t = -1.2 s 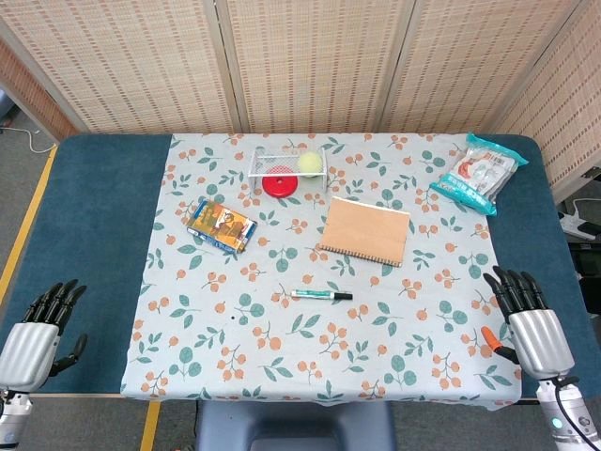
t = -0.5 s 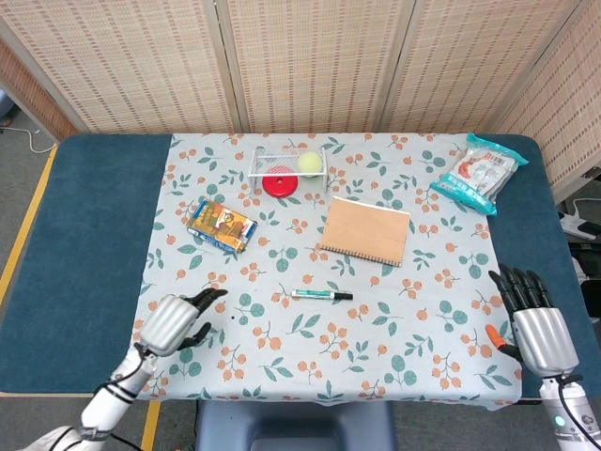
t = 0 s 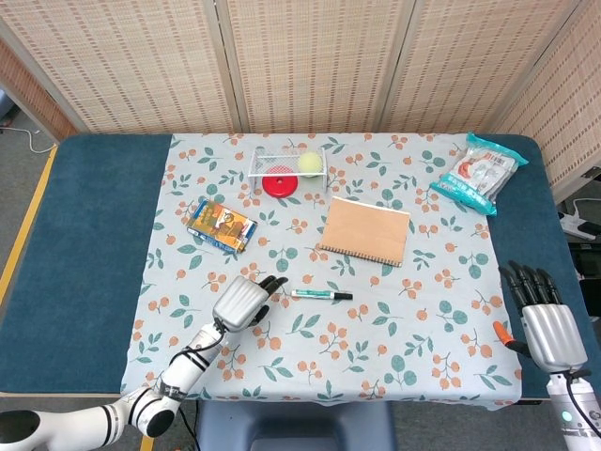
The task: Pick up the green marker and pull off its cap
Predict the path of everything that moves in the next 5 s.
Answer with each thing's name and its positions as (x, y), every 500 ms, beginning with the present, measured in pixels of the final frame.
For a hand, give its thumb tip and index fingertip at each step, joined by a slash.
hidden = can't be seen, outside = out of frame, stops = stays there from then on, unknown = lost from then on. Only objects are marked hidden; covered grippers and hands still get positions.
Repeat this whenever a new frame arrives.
green marker body: (318, 294) (318, 294) (318, 294) (315, 297) (312, 299) (306, 296) (299, 293) (296, 298) (299, 306) (301, 310) (301, 312)
black marker cap: (344, 296) (344, 296) (344, 296) (341, 300) (337, 302) (331, 299) (324, 295) (322, 300) (327, 309) (328, 313) (329, 316)
left hand: (267, 307)/(286, 279) (287, 301)/(305, 279) (302, 300)/(318, 286) (302, 300)/(315, 287) (298, 300)/(311, 288) (291, 299)/(303, 285) (283, 298)/(293, 283) (281, 303)/(291, 288) (285, 309)/(295, 296) (287, 312)/(296, 299) (287, 315)/(297, 302)
right hand: (495, 322)/(500, 268) (497, 322)/(502, 267) (497, 322)/(503, 266) (496, 322)/(502, 267) (495, 322)/(501, 268) (454, 324)/(453, 277) (401, 326)/(393, 289) (349, 323)/(342, 300) (336, 319)/(332, 301) (331, 320)/(329, 305) (330, 320)/(329, 309)

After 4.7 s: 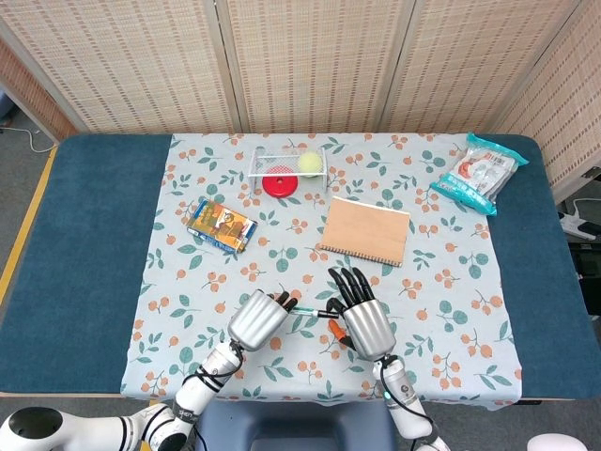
green marker body: (301, 311) (301, 313) (302, 313) (303, 314) (304, 313) (305, 314) (308, 314) (310, 313) (305, 311) (295, 301) (275, 303)
black marker cap: (329, 315) (329, 316) (330, 314) (331, 315) (332, 313) (333, 313) (336, 312) (339, 308) (340, 307) (349, 303) (343, 311)
left hand: (287, 314)/(297, 300) (287, 316)/(297, 304) (287, 317)/(297, 304) (287, 318)/(298, 304) (287, 319)/(298, 304) (288, 321)/(299, 306) (291, 323)/(303, 307) (293, 323)/(304, 307) (291, 319)/(301, 303) (278, 309)/(286, 293) (261, 311)/(269, 295)
right hand: (331, 320)/(329, 308) (330, 320)/(329, 310) (331, 318)/(330, 309) (332, 318)/(331, 309) (334, 316)/(334, 308) (334, 317)/(334, 309) (338, 315)/(337, 307) (340, 312)/(340, 303) (342, 311)/(342, 303) (351, 308)/(351, 299) (345, 316)/(345, 306)

